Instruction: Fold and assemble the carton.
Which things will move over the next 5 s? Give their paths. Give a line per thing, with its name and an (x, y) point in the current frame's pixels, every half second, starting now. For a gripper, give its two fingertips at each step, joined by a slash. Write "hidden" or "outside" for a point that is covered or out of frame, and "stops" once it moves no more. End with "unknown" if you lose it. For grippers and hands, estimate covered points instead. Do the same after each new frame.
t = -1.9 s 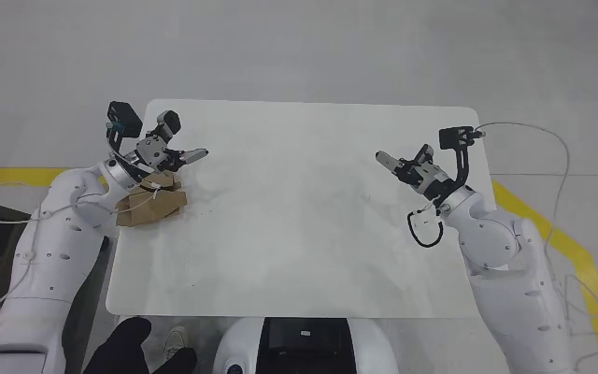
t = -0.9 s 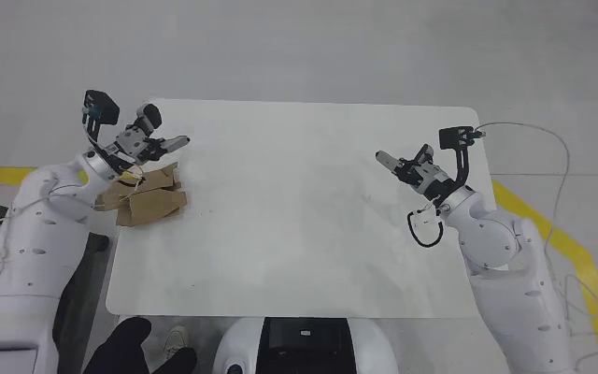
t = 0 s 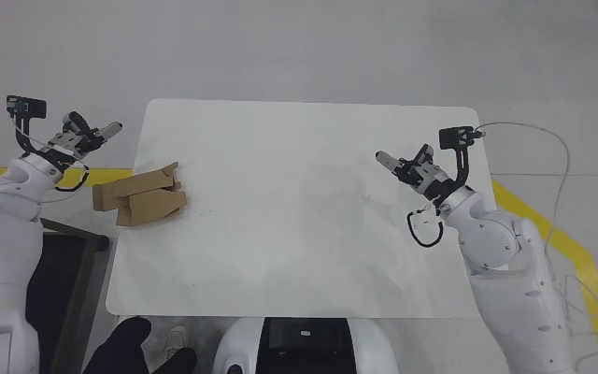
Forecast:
brown cardboard carton: (144, 195) (144, 195) (144, 195) (144, 195) (144, 195) (144, 195) (146, 194) (152, 176) (181, 147) (223, 131) (244, 131)
robot's left gripper: (81, 118)/(120, 125) (81, 118)/(120, 125) (33, 134)/(76, 128) (30, 187)/(70, 174) (65, 209)/(88, 188) (90, 208)/(99, 181) (109, 201)/(110, 182) (106, 162)/(106, 162) (142, 130)/(142, 130) (192, 109)/(192, 109) (235, 102)/(235, 102)

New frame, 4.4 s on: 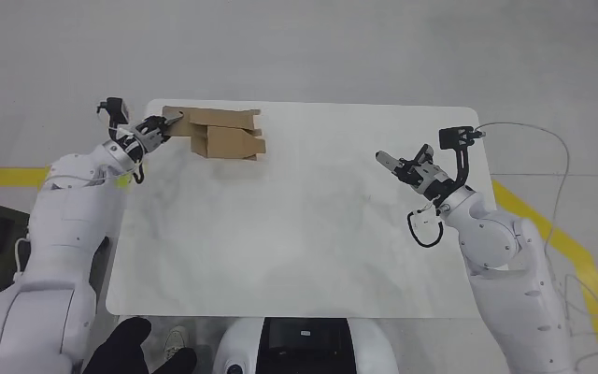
brown cardboard carton: (219, 131) (240, 131) (262, 132) (283, 132) (290, 152) (298, 173) (302, 211) (304, 220) (305, 234) (304, 246) (301, 248)
robot's left gripper: (182, 113)/(182, 112) (228, 103)/(228, 103) (247, 104)/(247, 104) (247, 104)/(247, 104) (250, 106)/(250, 105) (268, 133)/(268, 132) (288, 167)/(288, 167) (291, 171)/(291, 170) (294, 183)/(294, 183) (298, 194)/(298, 194) (298, 198)/(298, 198)
robot's right gripper: (375, 156)/(413, 150) (375, 156)/(413, 150) (375, 156)/(413, 150) (375, 156)/(413, 150) (372, 159)/(406, 155) (368, 159)/(371, 171) (355, 172)/(345, 185) (351, 182)/(336, 194) (349, 205)/(324, 219) (338, 220)/(321, 232) (324, 239)/(318, 242)

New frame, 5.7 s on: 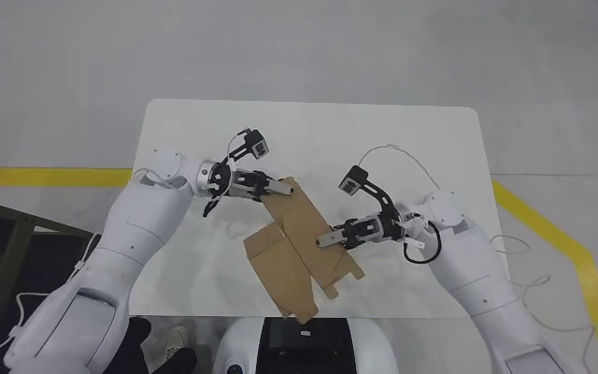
brown cardboard carton: (298, 252) (309, 200) (334, 164) (338, 155) (335, 149) (330, 148) (324, 149) (320, 148) (313, 177) (310, 201) (312, 214)
robot's left gripper: (295, 194)/(293, 189) (275, 175)/(271, 150) (284, 179)/(281, 151) (286, 181)/(284, 153) (288, 181)/(287, 151) (293, 176)/(290, 146) (301, 167)/(300, 157) (297, 159)/(297, 159) (286, 182)/(286, 182) (282, 205)/(282, 205) (282, 211)/(282, 211)
robot's right gripper: (317, 243)/(316, 243) (321, 203)/(321, 203) (350, 166)/(350, 167) (352, 164)/(352, 164) (347, 155)/(347, 156) (337, 154)/(337, 155) (332, 156)/(332, 157) (338, 143)/(341, 163) (360, 162)/(350, 187) (372, 189)/(353, 205) (373, 190)/(353, 205)

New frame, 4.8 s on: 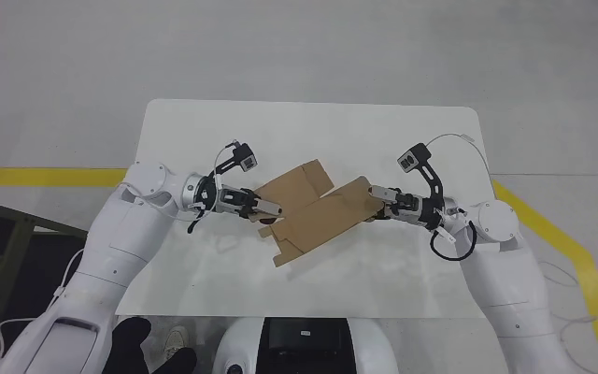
brown cardboard carton: (311, 210) (313, 220) (317, 233) (316, 229) (315, 225) (316, 222) (316, 220) (312, 220) (310, 220) (307, 223) (306, 225)
robot's left gripper: (282, 211)/(282, 211) (284, 220)/(284, 220) (288, 231)/(288, 231) (285, 232)/(285, 232) (284, 232)/(284, 232) (276, 218)/(272, 207) (272, 208)/(260, 191) (276, 202)/(262, 184) (276, 205)/(264, 181) (280, 206)/(277, 193) (280, 213)/(280, 206)
robot's right gripper: (373, 190)/(353, 205) (369, 210)/(351, 218) (371, 220)/(343, 226) (354, 231)/(339, 236) (340, 239)/(340, 239) (345, 226)/(345, 226) (345, 228)/(345, 228) (340, 227)/(340, 227) (338, 226)/(338, 226) (336, 230)/(336, 230) (335, 230)/(335, 230)

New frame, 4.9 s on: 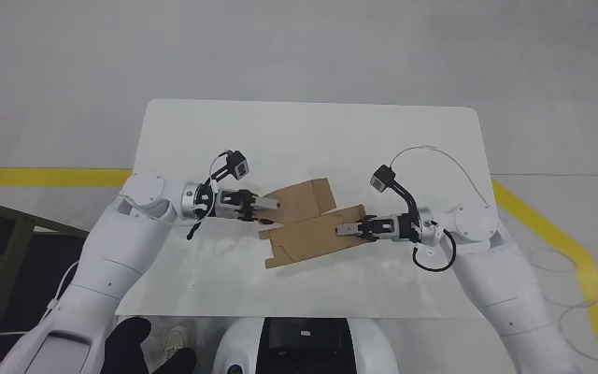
brown cardboard carton: (306, 224) (306, 228) (305, 231) (305, 233) (306, 235) (306, 234) (309, 237) (306, 238) (309, 239) (313, 239) (314, 237)
robot's left gripper: (280, 213)/(279, 203) (279, 213)/(279, 213) (280, 214)/(280, 214) (288, 227)/(288, 227) (288, 226)/(288, 226) (287, 224)/(286, 224) (287, 227)/(287, 227) (288, 230)/(288, 230) (290, 234)/(290, 234) (288, 234)/(287, 229) (287, 223)/(266, 210)
robot's right gripper: (335, 230)/(335, 230) (336, 229)/(336, 229) (372, 191)/(369, 201) (368, 194)/(342, 202) (353, 209)/(325, 215) (344, 216)/(318, 222) (324, 224)/(306, 228) (316, 225)/(309, 227) (311, 228)/(310, 228) stops

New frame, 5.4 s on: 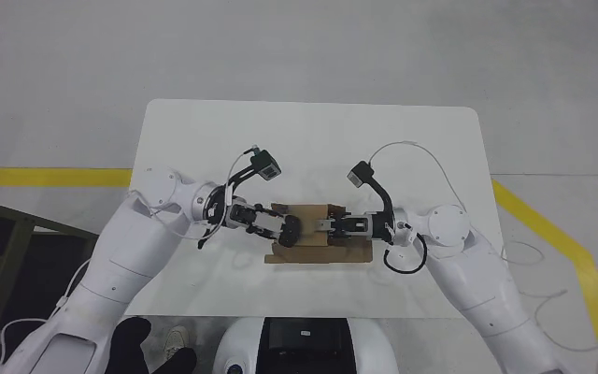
brown cardboard carton: (315, 235) (317, 235) (320, 232) (319, 233) (318, 234) (319, 231) (320, 227) (314, 230) (304, 237) (299, 242) (296, 247)
robot's left gripper: (300, 235)/(282, 226) (305, 238)/(296, 230) (288, 217)/(276, 204) (284, 217)/(279, 205) (281, 211)/(278, 201) (282, 212)/(275, 200) (281, 210)/(273, 198) (282, 209)/(274, 197) (281, 206)/(273, 195) (282, 204)/(273, 194) (286, 207)/(277, 198)
robot's right gripper: (308, 225)/(308, 225) (308, 225)/(308, 225) (315, 221)/(314, 221) (309, 228)/(309, 228) (310, 226)/(309, 226) (314, 221)/(313, 221) (317, 213)/(317, 213) (309, 222)/(309, 222) (301, 234)/(301, 234) (293, 244)/(293, 244) (289, 246)/(289, 246)

